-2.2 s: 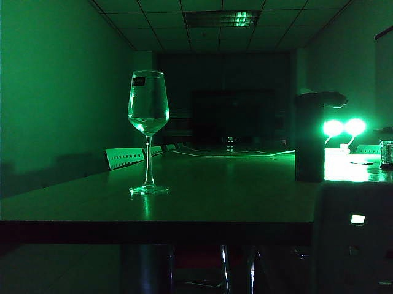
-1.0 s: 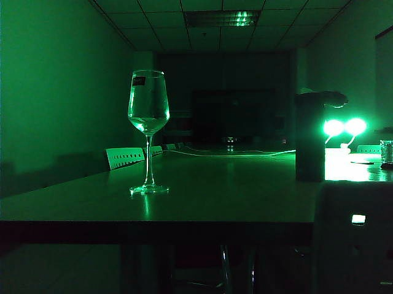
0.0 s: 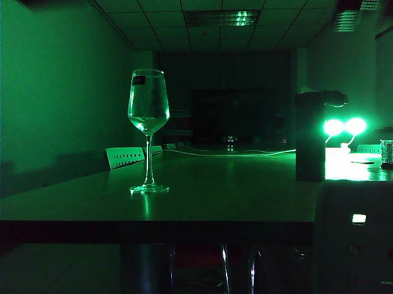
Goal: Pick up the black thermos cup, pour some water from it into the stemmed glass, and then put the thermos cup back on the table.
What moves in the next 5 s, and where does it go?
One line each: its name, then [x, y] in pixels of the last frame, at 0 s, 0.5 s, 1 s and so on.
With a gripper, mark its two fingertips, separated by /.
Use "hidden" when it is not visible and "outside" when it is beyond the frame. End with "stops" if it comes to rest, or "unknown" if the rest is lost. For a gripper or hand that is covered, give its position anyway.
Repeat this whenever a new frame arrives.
black thermos cup: [311, 136] [311, 136] [311, 136] [311, 136] [312, 136] [312, 136] [309, 124] [273, 57] [229, 40] [215, 61] [209, 66]
robot's left gripper: outside [114, 44]/[149, 23] [114, 44]/[150, 23] [114, 57]/[150, 36] [113, 64]/[149, 45] [113, 65]/[149, 45] [103, 57]/[141, 39] [63, 27]/[102, 11] [99, 53]/[134, 39] [109, 70]/[142, 58] [123, 82]/[155, 69]
robot's right gripper: [336, 7]/[379, 12] [305, 100]/[342, 100] [296, 116]/[330, 113] [298, 134]/[333, 131] [296, 127]/[330, 125] [300, 130]/[325, 129] [294, 119]/[318, 118] [256, 30]/[280, 30] [210, 22]/[233, 19] [200, 70]/[218, 60] [193, 68]/[208, 51]

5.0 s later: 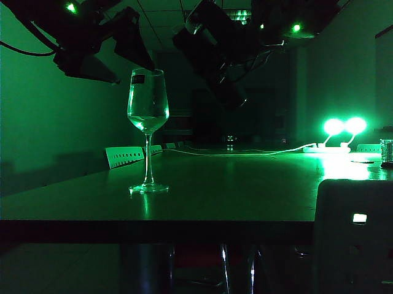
black thermos cup: [209, 66] [204, 73] [202, 69] [201, 66] [201, 64] [201, 63] [200, 63] [201, 60] [201, 55] [200, 50] [200, 49]
robot's left gripper: [123, 82]/[155, 69] [126, 79]/[158, 67] [127, 87]/[159, 76] [125, 91]/[157, 79] [122, 93]/[155, 82] stops
robot's right gripper: [193, 68]/[208, 51] [187, 78]/[199, 58] [185, 73]/[194, 49] [186, 73]/[193, 48] [185, 74]/[190, 47] [184, 74]/[189, 47] [182, 79]/[186, 52] [187, 78]/[189, 51] [187, 71]/[189, 43] [187, 67]/[188, 39] [186, 67]/[188, 38]

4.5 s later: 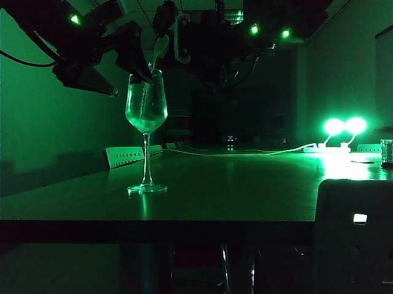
black thermos cup: [200, 50] [200, 49] [200, 48] [199, 47] [199, 46] [199, 45] [199, 44] [198, 44] [198, 43] [200, 50] [205, 61]
robot's left gripper: [121, 95]/[154, 83] [121, 95]/[154, 83] [121, 95]/[154, 83] [121, 95]/[154, 83] [121, 95]/[154, 83] [121, 95]/[154, 83] [121, 95]/[154, 83] [121, 95]/[154, 83] [121, 95]/[154, 83] [120, 88]/[153, 76] [118, 80]/[152, 67]
robot's right gripper: [187, 67]/[188, 39] [186, 67]/[188, 38] [186, 66]/[187, 38] [186, 65]/[187, 37] [186, 64]/[187, 35] [186, 63]/[187, 35] [186, 63]/[186, 34] [186, 62]/[186, 33] [186, 63]/[186, 34] [183, 63]/[189, 37] [189, 61]/[205, 44]

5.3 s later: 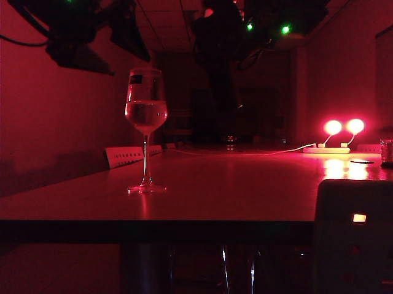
black thermos cup: [217, 64] [215, 67] [217, 57] [250, 46] [273, 99] [287, 123] [287, 130] [286, 135] stops
robot's left gripper: [116, 73]/[150, 60] [111, 60]/[145, 45] [107, 46]/[141, 30] [91, 19]/[127, 3] [90, 19]/[126, 3] [89, 29]/[125, 13] [89, 42]/[125, 25] [90, 42]/[125, 25] [90, 42]/[125, 25] [81, 20]/[117, 1] outside
robot's right gripper: [200, 58]/[222, 52] [198, 58]/[220, 54] [196, 56]/[219, 56] [230, 26]/[255, 31] [252, 99]/[278, 102] [276, 116]/[301, 117] [268, 125]/[291, 122] [268, 127]/[292, 126] [264, 126]/[300, 124] [273, 117]/[309, 117] [286, 37]/[326, 44]

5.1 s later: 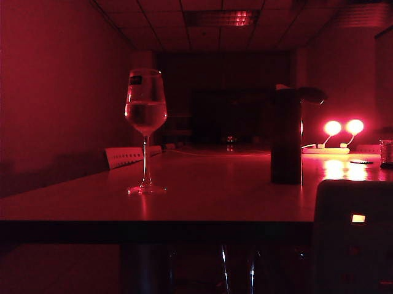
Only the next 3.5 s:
robot's right gripper: outside/[332, 9] outside outside outside outside outside outside outside

